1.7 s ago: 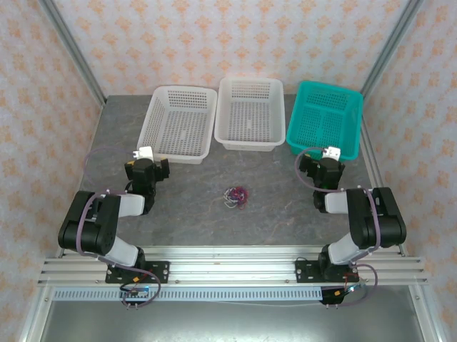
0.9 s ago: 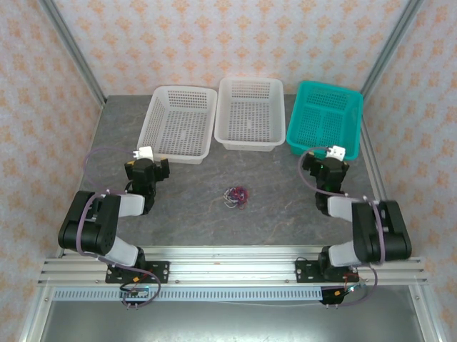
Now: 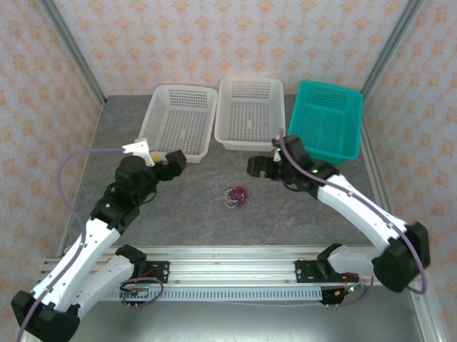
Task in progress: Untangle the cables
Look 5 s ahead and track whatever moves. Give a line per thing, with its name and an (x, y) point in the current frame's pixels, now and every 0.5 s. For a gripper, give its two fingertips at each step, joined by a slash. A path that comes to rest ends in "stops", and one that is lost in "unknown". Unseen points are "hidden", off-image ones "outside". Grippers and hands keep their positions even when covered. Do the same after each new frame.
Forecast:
blue cable: (236, 195) (234, 195) (232, 195) (229, 193) (223, 191) (218, 188) (211, 194) (200, 203) (192, 206) (198, 198) (211, 192)
blue cable: (237, 195) (236, 195) (234, 195) (233, 195) hidden hidden hidden (240, 219) (238, 221) hidden (252, 193)
white cable: (232, 198) (230, 198) (229, 197) (230, 197) (237, 197) (244, 197) (240, 214) (234, 228) (237, 225) (246, 209) (248, 184)
red cable: (239, 196) (237, 196) (236, 197) (237, 197) (244, 197) (250, 197) (247, 210) (242, 221) (239, 223) hidden (252, 192)
robot's left gripper: (159, 156)/(181, 151) (205, 188)/(220, 182) (216, 192)/(226, 186) (218, 186)/(218, 186) (202, 180)/(202, 180) (199, 183)/(199, 183) (168, 182)/(168, 182) (157, 187)/(157, 187) (157, 185)/(157, 185) (132, 185)/(132, 185) (151, 188)/(159, 183)
robot's right gripper: (252, 165)/(276, 168) (237, 189)/(251, 190) (241, 192)/(241, 193) (244, 190)/(244, 190) (264, 182)/(275, 184) (232, 179)/(248, 173) (265, 182)/(276, 183) (255, 181)/(272, 181) (220, 223)/(236, 207) (254, 191)/(266, 190) (269, 188)/(271, 188)

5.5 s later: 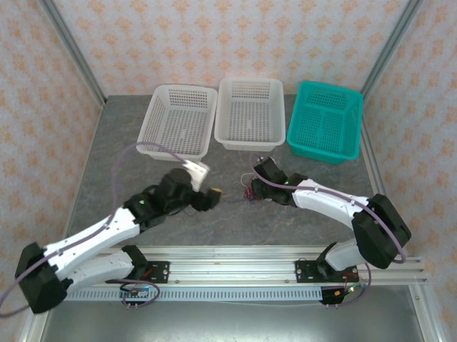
blue cable: (228, 198) (247, 196) (243, 195) (239, 194) (236, 192) hidden (219, 181) (191, 151) (178, 142) (189, 109) (181, 123)
blue cable: (251, 193) hidden hidden hidden hidden hidden (233, 178) (264, 184) (270, 185) stops
white cable: (250, 185) (254, 188) hidden hidden hidden hidden (225, 177) (260, 181) (269, 186) stops
red cable: (251, 192) (256, 195) (250, 194) (244, 193) (238, 192) hidden (233, 176) (263, 183) (269, 185) stops
robot's left gripper: (200, 180)/(218, 190) (236, 192)/(244, 209) (247, 193)/(247, 193) (237, 181)/(237, 181) (237, 183)/(237, 183) (228, 177)/(228, 177) (200, 172)/(200, 172) (168, 153)/(168, 153) (163, 148)/(163, 148) (160, 77)/(160, 77) (170, 80)/(170, 80)
robot's right gripper: (257, 187)/(266, 185) (258, 184)/(269, 183) (263, 185)/(278, 184) (250, 201)/(267, 192) (230, 197)/(243, 181) (222, 178)/(226, 173) (237, 169)/(240, 168) (283, 174)/(288, 177) (276, 167)/(292, 175) (272, 149)/(290, 155) (275, 158)/(293, 164)

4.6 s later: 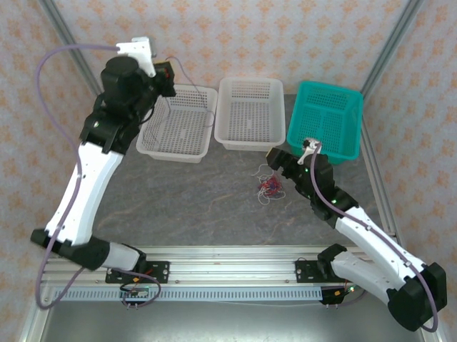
blue cable: (191, 100) (179, 128) (176, 138) stops
blue cable: (271, 187) (271, 187) (271, 187) (268, 190) (248, 197) (239, 201) (238, 200) (240, 197) (244, 192) (244, 190) (239, 188)
white cable: (268, 187) (268, 187) (268, 187) (266, 189) (239, 201) (228, 204) (226, 199) (224, 194) (222, 192) (224, 195) (228, 194)
red cable: (271, 187) (271, 187) (271, 187) (267, 191) (247, 200) (239, 203) (238, 201) (239, 198) (243, 195) (243, 192) (239, 189)
robot's left gripper: (166, 64)/(166, 64) (166, 94)/(171, 93) (166, 97)/(186, 94) (209, 165)/(226, 167) (198, 173)/(214, 177) (201, 189)/(215, 188) (216, 189)/(216, 189) (194, 177)/(194, 177) (167, 201)/(167, 201) (157, 204)/(160, 202) (182, 189)/(190, 185)
robot's right gripper: (272, 150)/(291, 157) (275, 160)/(293, 166) (272, 173)/(293, 181) (265, 186)/(270, 187) (244, 202)/(246, 201) (239, 205)/(239, 203) (238, 201)/(239, 199) (244, 193)/(245, 191) (247, 192)/(248, 192) (246, 192)/(248, 192) (236, 187)/(237, 188)

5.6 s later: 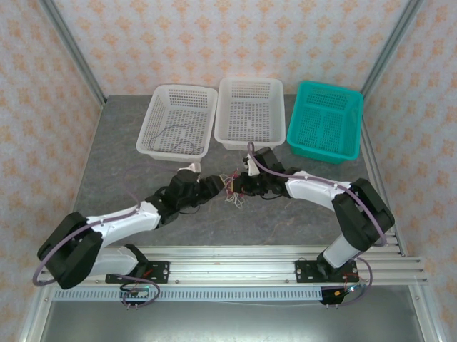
blue cable: (231, 185) (231, 185) (237, 177) (219, 185) (211, 187) (208, 189) (210, 195) (211, 202) (212, 206) (217, 196) (227, 184)
white cable: (233, 192) (233, 192) (236, 185) (250, 202) (235, 212) (238, 210) (244, 210) (250, 210) (254, 209) (257, 208) (270, 206)
red cable: (233, 186) (233, 186) (256, 181) (254, 189) (256, 195) (257, 197) (259, 196) (260, 195) (261, 194) (269, 195) (288, 196)
robot's left gripper: (217, 187)/(223, 182) (223, 185)/(223, 185) (203, 180)/(203, 180) (182, 186)/(182, 186) (183, 189)/(183, 189) (167, 192)/(167, 192) (155, 208)/(157, 206) (173, 187)/(183, 181) (205, 198)/(217, 191) (217, 195)/(217, 195) (173, 185)/(173, 185)
robot's right gripper: (233, 188)/(234, 189) (234, 188)/(235, 189) (261, 179)/(267, 182) (290, 177)/(300, 184) (225, 190)/(242, 180) (235, 186)/(243, 182) (263, 181)/(263, 181) (249, 184)/(249, 184) (249, 184)/(249, 184) (250, 183)/(250, 183) (286, 178)/(286, 178)

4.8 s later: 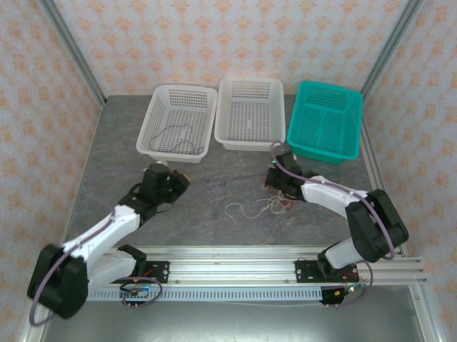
blue cable: (225, 181) (228, 188) (263, 175) (271, 171) (271, 171) (271, 171) (266, 175) (238, 157) (227, 149) (228, 152) (232, 166)
white cable: (261, 207) (273, 208) (276, 197) (278, 194) (281, 194) (281, 194) (277, 195) (275, 196) (278, 194) (287, 191) (296, 191)
red cable: (280, 195) (293, 199) (297, 193) (299, 193) (301, 194) (301, 194) (296, 194) (289, 191) (291, 186) (303, 181) (316, 184)
robot's left gripper: (188, 181)/(188, 181) (170, 193)/(170, 193) (159, 197)/(159, 197) (193, 190)/(201, 189) (245, 188)/(254, 191) (246, 192)/(246, 192) (245, 174)/(245, 174) (212, 144)/(212, 144) (158, 140)/(158, 140) (132, 144)/(132, 144) (110, 156)/(110, 156)
robot's right gripper: (273, 178)/(273, 178) (290, 182)/(290, 182) (293, 178)/(296, 182) (289, 164)/(301, 170) (290, 169)/(304, 175) (285, 172)/(300, 178) (257, 173)/(275, 164) (251, 165)/(252, 164) (278, 165)/(280, 165) (310, 166)/(314, 169) (346, 178)/(348, 185)

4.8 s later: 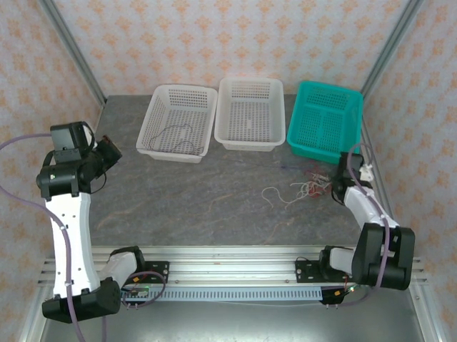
blue cable: (228, 160) (238, 173) (251, 183) (272, 181) (275, 178) (275, 178) (275, 177) (254, 181) (239, 173) (225, 162) (211, 150)
white cable: (296, 191) (296, 191) (295, 191) (292, 189) (286, 187) (285, 187) (278, 190) (270, 194) stops
red cable: (316, 183) (315, 184) (313, 185) (308, 182) (292, 179) (292, 179) (291, 181) (283, 181) (282, 179) (284, 178) (285, 176)
robot's left gripper: (114, 151)/(114, 151) (107, 160)/(107, 160) (168, 184)/(168, 184) (185, 184)/(205, 187) (258, 178)/(272, 198) (266, 186)/(279, 203) (274, 183)/(274, 183) (256, 148)/(256, 148) (250, 152)/(250, 152) (235, 144)/(235, 144) (159, 123)/(159, 123)
robot's right gripper: (338, 176)/(340, 182) (355, 184)/(356, 188) (324, 152)/(324, 152) (316, 122)/(316, 122) (313, 114)/(313, 114) (315, 113)/(315, 114) (320, 121)/(320, 122) (296, 162)/(305, 170) (269, 164)/(286, 157) (260, 158)/(266, 156) (290, 167)/(293, 168)

